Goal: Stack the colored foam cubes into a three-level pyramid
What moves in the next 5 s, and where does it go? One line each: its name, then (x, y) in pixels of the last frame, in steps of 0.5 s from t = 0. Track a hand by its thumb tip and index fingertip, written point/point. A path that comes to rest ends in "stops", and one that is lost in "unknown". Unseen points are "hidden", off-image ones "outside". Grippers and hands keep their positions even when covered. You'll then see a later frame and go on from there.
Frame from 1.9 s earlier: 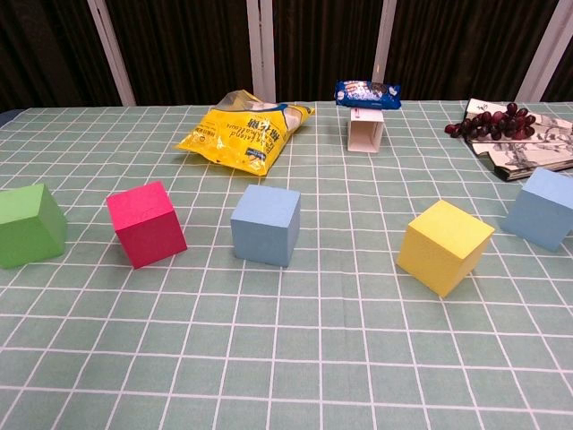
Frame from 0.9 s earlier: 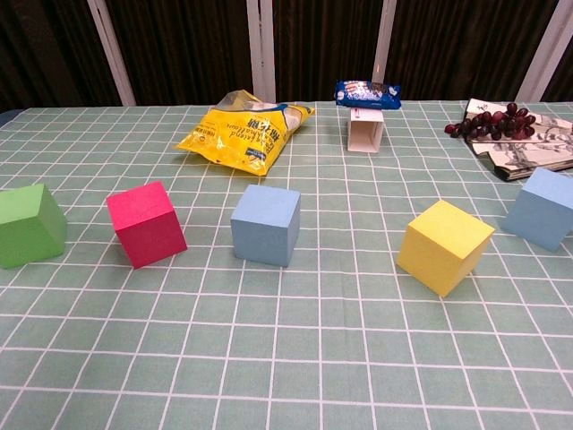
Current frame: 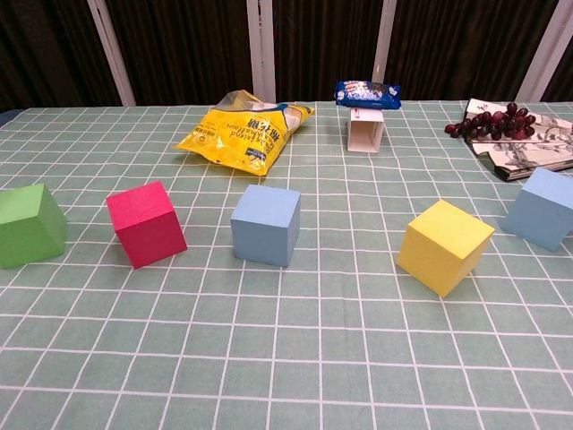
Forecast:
red foam cube: (147, 224) (147, 224) (147, 224) (142, 216) (138, 213) (136, 213) (143, 213) (167, 207) (196, 208) (211, 214) (216, 216)
left robot hand: outside (106, 225)/(140, 133) (134, 238)/(163, 149) (132, 226)/(157, 141) (121, 220)/(139, 148) (121, 223)/(132, 166) (138, 224)/(145, 179) (164, 216)/(169, 172) (194, 215)/(200, 172) (209, 220)/(217, 179) (215, 223)/(225, 181)

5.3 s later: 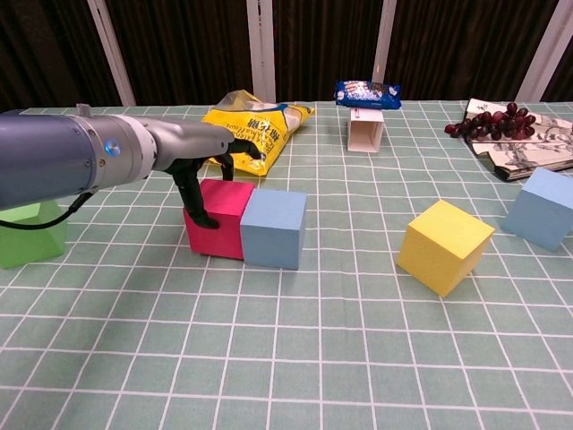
left robot hand: (218, 226)/(228, 183) (218, 232)/(228, 188) (214, 233)/(226, 188) (217, 233)/(227, 187) (223, 237)/(230, 191) (225, 240)/(232, 193) (222, 244)/(240, 187) (215, 252)/(261, 171) (194, 216)/(237, 125) (126, 188)/(164, 75) (37, 178)/(69, 48)

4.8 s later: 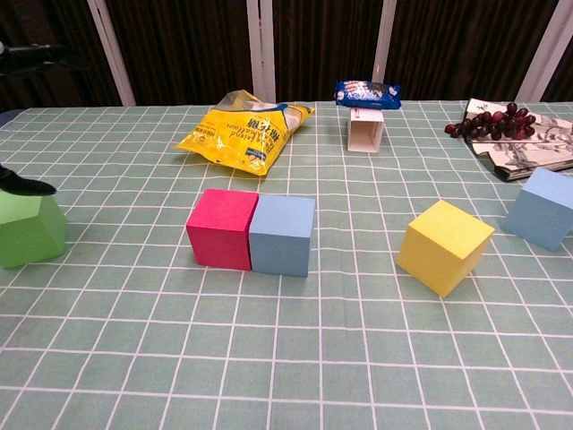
yellow foam cube: (444, 247) (444, 247) (444, 247) (443, 248) (455, 243) (470, 238) (471, 238) (470, 235) (446, 239) (416, 255) (391, 243)
left robot hand: (55, 191)/(90, 64) (10, 159)/(38, 22) (4, 147)/(25, 13) (4, 146)/(25, 13) (4, 145)/(25, 13) (5, 144)/(26, 13) (8, 143)/(29, 12) (9, 142)/(30, 12) (10, 142)/(30, 11) (9, 139)/(29, 9) (8, 137)/(26, 6)
right robot hand: outside outside (489, 259)/(459, 146) (445, 260)/(431, 157) (451, 257)/(442, 159) (487, 249)/(476, 157) (474, 250)/(468, 185) (472, 247)/(473, 198) (449, 254)/(447, 202) (418, 271)/(417, 217) (390, 260)/(393, 206)

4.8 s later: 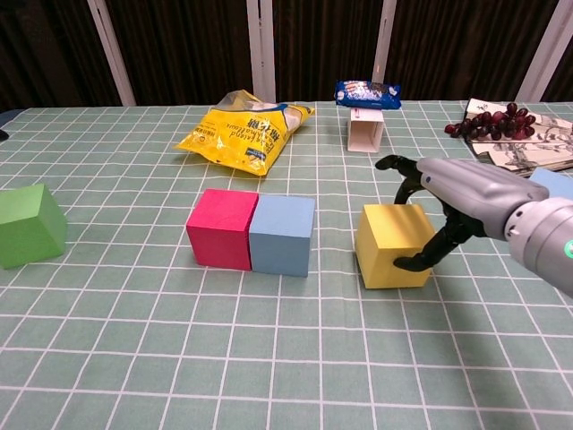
yellow foam cube: (396, 245) (384, 240) (366, 240) (364, 237) (358, 237) (353, 236) (359, 230) (357, 235) (354, 238) (351, 238) (346, 237)
left robot hand: (8, 137)/(27, 7) (7, 136)/(25, 5) (4, 130)/(21, 2) (4, 132)/(20, 2) stops
right robot hand: (396, 262)/(397, 208) (381, 256)/(387, 202) (363, 257)/(371, 203) (356, 254)/(367, 202) (349, 254)/(361, 201) (343, 253)/(355, 198) (349, 247)/(363, 193) (347, 252)/(361, 198) (344, 255)/(359, 201) (340, 255)/(355, 200) (334, 255)/(350, 198)

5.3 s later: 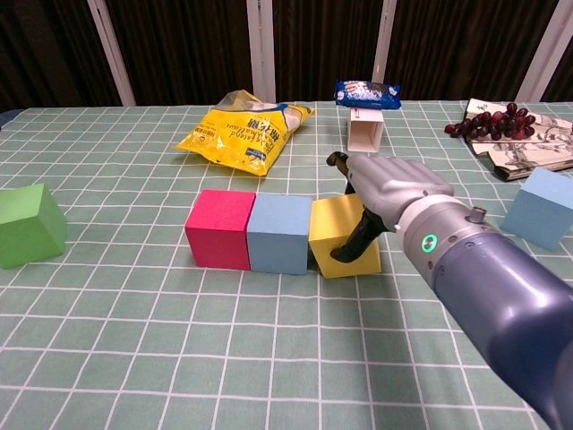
yellow foam cube: (345, 236) (346, 236) (349, 236) (360, 236) stops
left robot hand: outside outside outside outside outside outside (21, 163)/(50, 53) (61, 204)/(111, 136) (88, 245)/(141, 196) (116, 275)/(166, 232) (124, 286)/(171, 245)
right robot hand: (332, 254)/(348, 197) (334, 254)/(350, 199) (336, 257)/(349, 200) (339, 262)/(329, 176) (364, 265)/(350, 173) (463, 244)/(443, 144) (560, 219)/(537, 114) outside outside outside outside

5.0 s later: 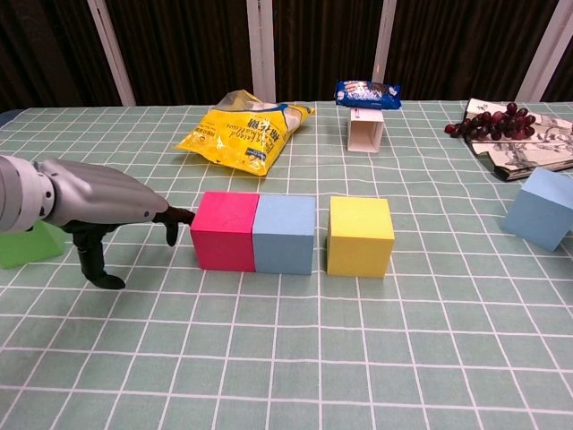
red foam cube: (226, 231) (237, 232) (248, 232) (256, 233) stops
blue foam cube: (285, 234) (297, 235) (308, 235) (316, 235) stops
yellow foam cube: (360, 236) (360, 236) (368, 237) (377, 237) stops
left robot hand: (124, 286)/(171, 245) (136, 288)/(183, 248) (149, 288)/(194, 247) (157, 290)/(201, 249) (137, 276)/(183, 235) (94, 187)/(125, 100) outside outside outside outside outside
right robot hand: outside outside outside outside outside outside outside outside outside (553, 219)/(554, 149) (552, 210)/(557, 168)

